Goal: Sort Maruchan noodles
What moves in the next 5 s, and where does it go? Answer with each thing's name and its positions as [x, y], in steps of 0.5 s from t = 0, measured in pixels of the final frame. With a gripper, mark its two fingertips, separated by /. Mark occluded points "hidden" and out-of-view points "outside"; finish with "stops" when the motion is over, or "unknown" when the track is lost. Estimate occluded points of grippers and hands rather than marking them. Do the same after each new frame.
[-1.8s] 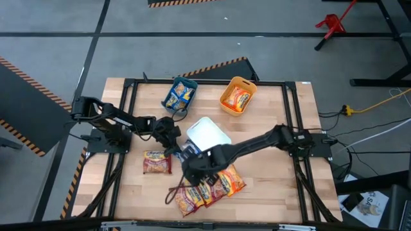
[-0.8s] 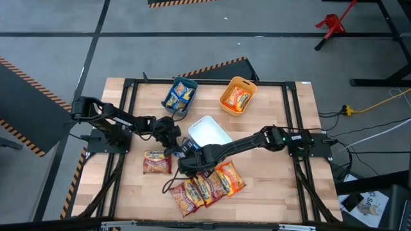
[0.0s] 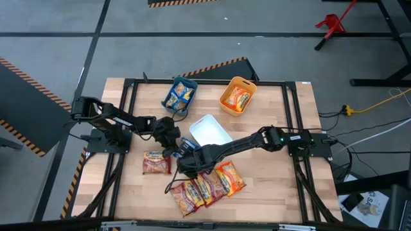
blue noodle packet: [186, 150] [186, 150] [187, 151] [186, 149] [179, 131] [174, 96] [178, 95] [182, 94] [180, 96] stops
robot's left gripper: [180, 154]/[180, 154] [179, 154]/[179, 154] [178, 155]/[178, 156] [176, 143]/[175, 144] [153, 109]/[151, 110] [141, 103]/[139, 103] [141, 95]/[140, 95] [142, 91]/[141, 91] stops
robot's right gripper: [194, 159]/[187, 154] [193, 155]/[189, 152] [193, 156]/[191, 155] [190, 149]/[189, 148] [190, 127]/[190, 126] [182, 91]/[182, 90] [184, 96]/[184, 95] [188, 92]/[187, 92] [186, 95]/[186, 94] [182, 83]/[184, 77] [181, 94]/[181, 91]

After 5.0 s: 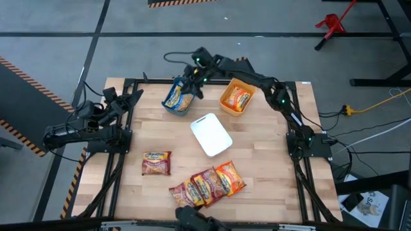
dark red noodle packet: [156, 163] [156, 163] [156, 163] [156, 163] [156, 163] [156, 163] [157, 163] [169, 166] [182, 167] [185, 166] [186, 166]
robot's left gripper: [143, 90]/[142, 90] [143, 90]/[142, 90] [150, 100]/[149, 100] [160, 139]/[160, 140] [159, 153]/[159, 153] [148, 157]/[148, 157] [142, 159]/[142, 159] [159, 165]/[159, 165] [172, 168]/[172, 168] stops
robot's right gripper: [181, 94]/[181, 91] [183, 92]/[183, 90] [180, 80]/[181, 78] [210, 85]/[210, 83] [225, 122]/[225, 119] [232, 142]/[232, 139] [233, 153]/[232, 150] [195, 149]/[194, 146] [192, 162]/[193, 150] [191, 167]/[197, 157] [194, 169]/[192, 157]

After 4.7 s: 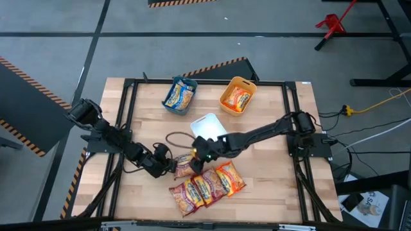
dark red noodle packet: [186, 166] [186, 166] [187, 166] [186, 164] [186, 163] [187, 159] [190, 146] [199, 133] [208, 125] [211, 130] [210, 133]
robot's left gripper: [173, 165]/[173, 165] [173, 165]/[173, 165] [174, 164]/[174, 164] [175, 161]/[175, 161] [176, 159]/[176, 159] [179, 159]/[179, 159] [183, 143]/[183, 143] [192, 125]/[192, 125] stops
robot's right gripper: [188, 163]/[195, 155] [196, 164]/[191, 152] [195, 160]/[189, 150] [199, 162]/[193, 153] [197, 157]/[197, 157] [193, 154]/[193, 154] [197, 145]/[197, 145] [207, 136]/[207, 136] [213, 122]/[213, 122] [213, 127]/[213, 127] [216, 131]/[216, 130]

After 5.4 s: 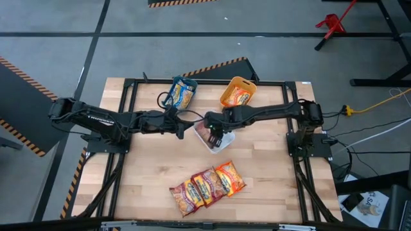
orange noodle packet: [229, 179] [229, 179] [229, 179] [229, 179] [229, 178] [225, 172] [231, 167] [237, 162] [240, 151] [237, 130] [234, 109]
robot's left gripper: [194, 123]/[194, 123] [192, 126]/[192, 126] [181, 151]/[181, 151] [175, 164]/[175, 164] [174, 165]/[174, 165] [175, 161]/[175, 161] [175, 158]/[175, 158] [176, 157]/[176, 157] [175, 158]/[175, 158] [175, 155]/[175, 155] [175, 152]/[175, 152]
robot's right gripper: [213, 132]/[217, 125] [228, 120]/[234, 109] [244, 153]/[246, 139] [247, 188]/[246, 174] [239, 194]/[240, 177] [236, 188]/[239, 174] [237, 182]/[237, 181] [241, 182]/[241, 182] [252, 150]/[252, 150] [251, 105]/[251, 105] [243, 98]/[243, 98]

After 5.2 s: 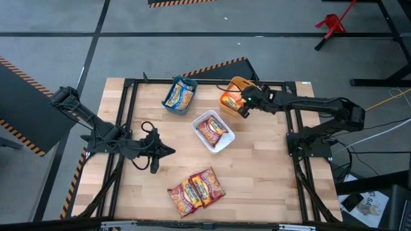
robot's left gripper: [175, 151]/[175, 151] [175, 151]/[175, 151] [175, 151]/[175, 151] [175, 151]/[175, 151] [175, 155]/[175, 155] [172, 159]/[172, 159] [176, 167]/[176, 167] [180, 176]/[180, 176] [187, 182]/[187, 182] [191, 183]/[191, 183] [193, 180]/[193, 180]
robot's right gripper: [246, 98]/[246, 98] [247, 92]/[247, 92] [248, 94]/[248, 94] [241, 102]/[244, 101] [235, 114]/[241, 109] [229, 153]/[233, 147] [221, 198]/[223, 190] [217, 197]/[222, 185] [218, 197]/[223, 184] [219, 191]/[224, 177] [221, 195]/[225, 181]

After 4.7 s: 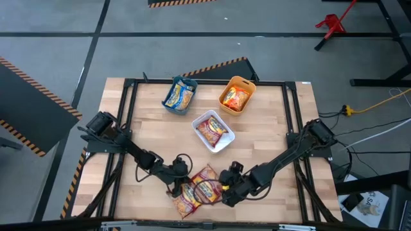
dark red noodle packet: [208, 184] [209, 182] [209, 182] [209, 170] [209, 152] [211, 132] stops
robot's left gripper: [192, 182]/[192, 182] [194, 179]/[194, 179] [195, 178]/[195, 178] [198, 179]/[198, 179] [199, 153]/[199, 153] [198, 133]/[198, 133] [197, 128]/[197, 128] [192, 145]/[192, 145] [164, 188]/[164, 188] [161, 199]/[161, 202] [176, 200]/[176, 203]
robot's right gripper: [219, 191]/[223, 177] [221, 194]/[225, 181] [223, 189]/[223, 189] [217, 186]/[217, 186] [219, 159]/[219, 159] [222, 134]/[222, 134] [225, 136]/[225, 135] [227, 138]/[229, 130] [209, 182]/[208, 171] [203, 204]/[202, 193] [201, 207]/[201, 190]

